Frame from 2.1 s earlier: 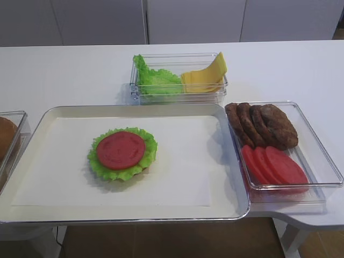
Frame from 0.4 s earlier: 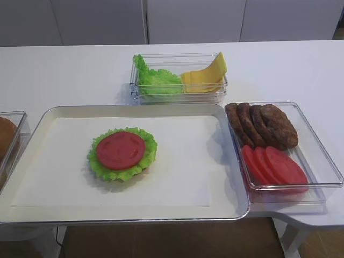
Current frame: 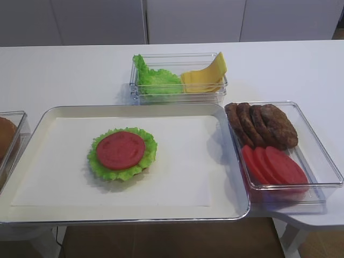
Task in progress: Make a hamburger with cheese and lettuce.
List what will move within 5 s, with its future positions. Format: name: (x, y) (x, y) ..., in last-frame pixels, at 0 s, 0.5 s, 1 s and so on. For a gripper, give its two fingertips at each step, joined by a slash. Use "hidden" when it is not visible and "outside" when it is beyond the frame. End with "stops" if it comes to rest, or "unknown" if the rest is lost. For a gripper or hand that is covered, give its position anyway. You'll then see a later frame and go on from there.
robot's right gripper: outside outside (271, 59)/(300, 61) (220, 86)/(245, 81) (215, 105)/(234, 99) (216, 109)/(233, 102) (220, 110)/(236, 103) (221, 111)/(236, 104) (226, 109)/(232, 106) (226, 108)/(232, 105) (227, 101)/(233, 99)

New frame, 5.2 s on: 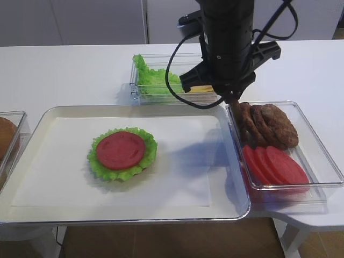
brown meat patty: (238, 118) (239, 104) (234, 94) (198, 104) (165, 99) (144, 108) (132, 121) (133, 119) (134, 122) (134, 123) (133, 125)
robot's right gripper: (228, 97)/(233, 95) (230, 83)/(236, 81) (235, 63)/(241, 62) (189, 80)/(195, 78) (156, 75)/(162, 72) (127, 81)/(133, 78) (118, 102)/(123, 99) (118, 99)/(123, 95) (118, 105)/(122, 101) (117, 106)/(122, 102) (113, 111)/(122, 104)

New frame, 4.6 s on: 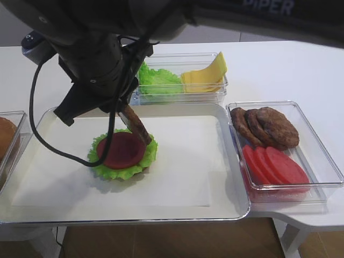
brown meat patty: (134, 123) (133, 125) (131, 128) (130, 132) (130, 135) (126, 137) (122, 150) stops
robot's right gripper: (117, 106)/(122, 102) (113, 112)/(121, 105) (109, 117)/(119, 109) (105, 122)/(117, 113) (105, 131)/(117, 122) (101, 135)/(120, 119) (100, 135)/(121, 118) (96, 140)/(117, 122) (163, 69)/(185, 62) (270, 63)/(294, 60) outside

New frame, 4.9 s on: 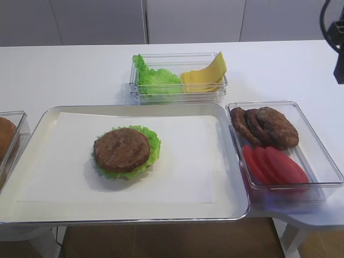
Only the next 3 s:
robot's right gripper: (340, 74)/outside outside outside outside outside outside outside

